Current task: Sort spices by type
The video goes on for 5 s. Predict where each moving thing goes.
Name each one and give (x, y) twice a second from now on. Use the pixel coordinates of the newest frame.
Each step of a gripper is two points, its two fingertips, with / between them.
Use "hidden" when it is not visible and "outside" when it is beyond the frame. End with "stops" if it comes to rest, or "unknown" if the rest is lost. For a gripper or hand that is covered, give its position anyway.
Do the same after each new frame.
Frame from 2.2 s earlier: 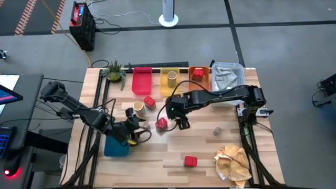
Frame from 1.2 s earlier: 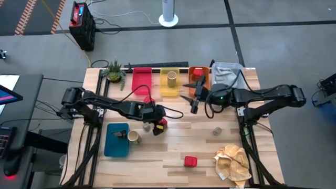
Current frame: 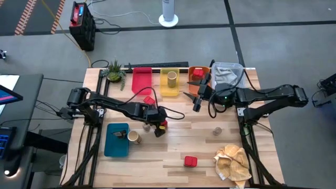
red-capped spice jar: (162, 124) (162, 124) (157, 106) (153, 88) (151, 77) (161, 88) (177, 99) (185, 100) stops
robot's left gripper: (161, 118)/(165, 127) (160, 117)/(163, 126) (163, 116)/(164, 123) (162, 91)/(162, 99) (149, 70)/(150, 77) (161, 84)/(161, 91) (179, 96)/(178, 103) (188, 98)/(187, 105) (187, 92)/(186, 101) (177, 88)/(177, 98) (166, 92)/(167, 102)
robot's right gripper: (183, 92)/(187, 82) (183, 93)/(187, 83) (183, 93)/(187, 83) (184, 94)/(187, 84) (185, 94)/(189, 84) (186, 91)/(190, 82) (188, 91)/(192, 82) (190, 91)/(194, 82) (189, 93)/(193, 84) (190, 100)/(193, 91) (181, 103)/(184, 94)

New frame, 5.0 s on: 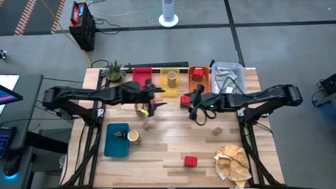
red-capped spice jar: (185, 102) (185, 102) (185, 102) (185, 102) (185, 102) hidden hidden hidden (197, 79) (197, 80) hidden
robot's left gripper: (166, 92)/(167, 102) (151, 93)/(152, 104) (149, 94)/(151, 105) (148, 93)/(150, 104) (147, 91)/(149, 101) stops
robot's right gripper: (181, 103)/(184, 94) (180, 105)/(181, 96) (182, 103)/(182, 93) (183, 107)/(184, 96) (186, 105)/(186, 98) (186, 99)/(187, 91) (197, 81)/(199, 74) (197, 82)/(198, 76) (197, 81)/(199, 74) (198, 81)/(200, 72) (186, 98)/(188, 87)

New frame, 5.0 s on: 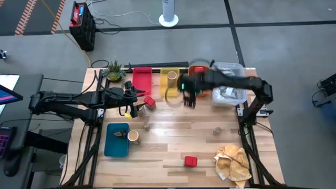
robot's right gripper: (186, 98)/(188, 87) (183, 148)/(185, 136) (186, 163)/(189, 150) (188, 166)/(189, 154) (191, 141)/(191, 131) (186, 131)/(188, 120) (185, 134)/(188, 122) (185, 134)/(188, 122) (188, 129)/(189, 121) (194, 100)/(195, 92) (198, 83)/(199, 76)

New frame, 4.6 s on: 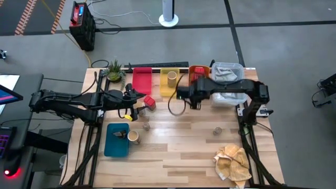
red-capped spice jar: (150, 103) (150, 103) (150, 103) (150, 103) (150, 103) (150, 103) (150, 103) (150, 103) (159, 101) (165, 102) (165, 102)
robot's left gripper: (147, 95)/(149, 106) (146, 96)/(148, 106) (146, 96)/(148, 106) (146, 98)/(148, 108) (146, 98)/(148, 108) (146, 98)/(147, 109) (145, 94)/(147, 104) (149, 94)/(151, 103) (160, 93)/(161, 102) (169, 92)/(170, 102) (152, 93)/(155, 104)
robot's right gripper: (195, 94)/(196, 86) (197, 84)/(199, 77) (195, 85)/(196, 78) (197, 88)/(197, 80) (197, 88)/(198, 80) (195, 87)/(198, 77) (178, 101)/(180, 90) (181, 95)/(186, 83) (188, 97)/(193, 86) (187, 102)/(192, 91) (170, 102)/(176, 93)

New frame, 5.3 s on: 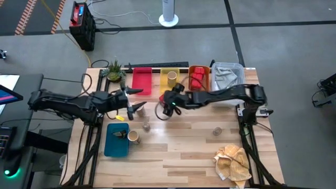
red-capped spice jar: (165, 101) (164, 101) hidden hidden hidden (198, 81) (199, 80) (202, 81) stops
robot's right gripper: (163, 102)/(167, 93) (160, 101)/(165, 91) (160, 106)/(165, 96) (167, 104)/(170, 98) (189, 79)/(195, 74) (190, 79)/(196, 73) (190, 76)/(196, 72) (202, 77)/(209, 74) (204, 80)/(211, 78) (200, 80)/(207, 78) (198, 81)/(205, 79)

